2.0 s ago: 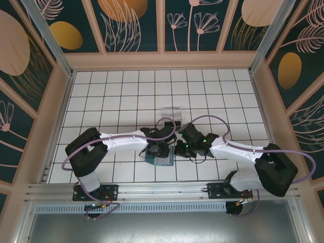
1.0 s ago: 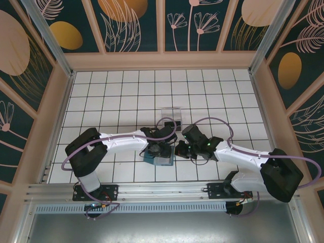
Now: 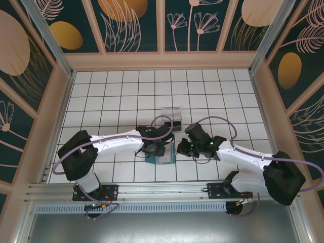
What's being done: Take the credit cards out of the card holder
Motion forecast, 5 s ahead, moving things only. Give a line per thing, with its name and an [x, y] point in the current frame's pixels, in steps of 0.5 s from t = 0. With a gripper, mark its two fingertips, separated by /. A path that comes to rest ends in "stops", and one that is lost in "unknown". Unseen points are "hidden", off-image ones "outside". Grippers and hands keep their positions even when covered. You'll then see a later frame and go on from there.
robot's left gripper: [158, 153]/[163, 153] [152, 153]/[157, 154] [144, 157]/[150, 158] [161, 143]/[166, 143] [163, 148]/[167, 148] [161, 153]/[164, 153] [160, 154]/[164, 154] [160, 154]/[163, 154] [158, 155]/[159, 155] [159, 153]/[162, 152] [160, 155]/[164, 154]
robot's right gripper: [178, 147]/[178, 147] [178, 147]/[178, 147] [178, 147]/[178, 147] [177, 146]/[177, 146] [177, 146]/[179, 146] [173, 138]/[177, 138] [169, 146]/[172, 146] stops

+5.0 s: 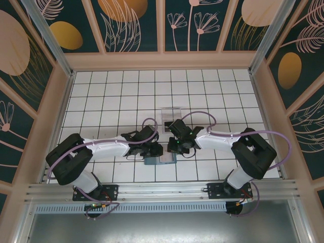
first pale pink credit card: [166, 153] [163, 153] [163, 153] [163, 153] [163, 153] [164, 153] [164, 153] [164, 153] [162, 153] [157, 151] [155, 141]
robot's left gripper: [160, 155]/[164, 154] [158, 154]/[161, 154] [158, 152]/[161, 151] [158, 153]/[162, 152] [159, 156]/[164, 154] [160, 156]/[164, 155] [160, 156]/[163, 156] [161, 156]/[162, 156] [158, 156]/[159, 155] [155, 153]/[156, 153] [154, 145]/[154, 145]

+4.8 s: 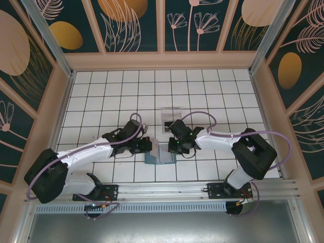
first pale pink credit card: [153, 147] [157, 133] [163, 119] [168, 112] [171, 110] [171, 112] [171, 114] [171, 116] stops
robot's left gripper: [154, 148]/[154, 148] [156, 133]/[156, 134] [164, 121]/[165, 121] [173, 112]/[173, 112] [172, 108]/[172, 108] [172, 110]/[172, 110] [173, 115]/[173, 115] [172, 117]/[172, 117] [172, 110]/[173, 114] [172, 101]/[174, 105] [161, 99]/[166, 101]
robot's right gripper: [170, 148]/[171, 148] [170, 146]/[175, 147] [182, 132]/[186, 133] [191, 132]/[195, 133] [193, 134]/[197, 136] [193, 134]/[197, 136] [193, 134]/[197, 136] [193, 135]/[197, 136] [192, 136]/[196, 137] [187, 137]/[192, 138] [180, 138]/[185, 139]

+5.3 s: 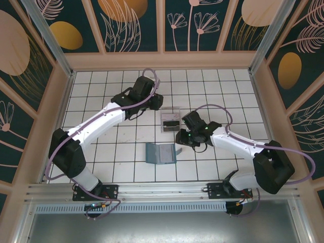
robot's left gripper: [158, 99]/[164, 100] [161, 115]/[166, 115] [164, 136]/[169, 136] [163, 146]/[168, 146] [164, 157]/[170, 157] [163, 159]/[171, 159] [161, 157]/[169, 158] [161, 156]/[165, 157] [152, 153]/[159, 153] [145, 156]/[151, 157] [140, 153]/[147, 152]
robot's right gripper: [177, 138]/[183, 139] [176, 141]/[182, 142] [176, 143]/[181, 144] [177, 148]/[178, 148] [175, 149]/[175, 149] [175, 149]/[175, 149] [175, 148]/[175, 148] [174, 148]/[175, 148] stops

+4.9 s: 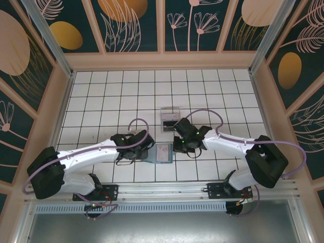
robot's left gripper: [140, 154]/[147, 154] [155, 142]/[161, 141] [155, 149]/[159, 148] [154, 156]/[157, 156] [156, 152]/[160, 151] [157, 149]/[160, 148] [156, 152]/[159, 151] [154, 152]/[157, 151] [155, 150]/[158, 149] [153, 153]/[157, 152] [154, 150]/[158, 148]
robot's right gripper: [175, 146]/[175, 146] [175, 143]/[179, 143] [168, 141]/[172, 141] [166, 146]/[170, 147] [166, 148]/[169, 148] [166, 148]/[168, 148] [166, 148]/[168, 148] [167, 148]/[169, 149] [166, 148]/[170, 149] [165, 148]/[171, 149] [168, 149]/[170, 149]

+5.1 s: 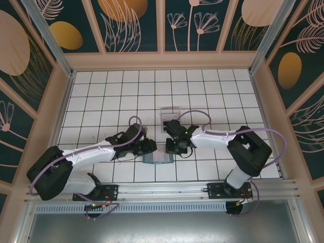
second pale pink credit card: [158, 153] [158, 153] [159, 153] [160, 153] [159, 152] [152, 152] [146, 148] [147, 136] [157, 118] [169, 112] [170, 108]
robot's left gripper: [154, 150]/[158, 149] [154, 155]/[158, 153] [156, 156]/[159, 154] [158, 155]/[159, 154] [156, 154]/[157, 153] [151, 153]/[151, 153] [147, 150]/[147, 150] [149, 138]/[149, 138] [159, 119]/[159, 119] [171, 114]/[171, 114] [173, 111]/[173, 111]
robot's right gripper: [168, 149]/[170, 149] [168, 149]/[170, 149] [168, 149]/[170, 149] [168, 149]/[170, 149] [168, 149]/[170, 149] [168, 149]/[170, 149] [168, 149]/[171, 149] [171, 148]/[175, 148] [176, 138]/[181, 139] [188, 131]/[193, 132] [193, 134]/[197, 135]

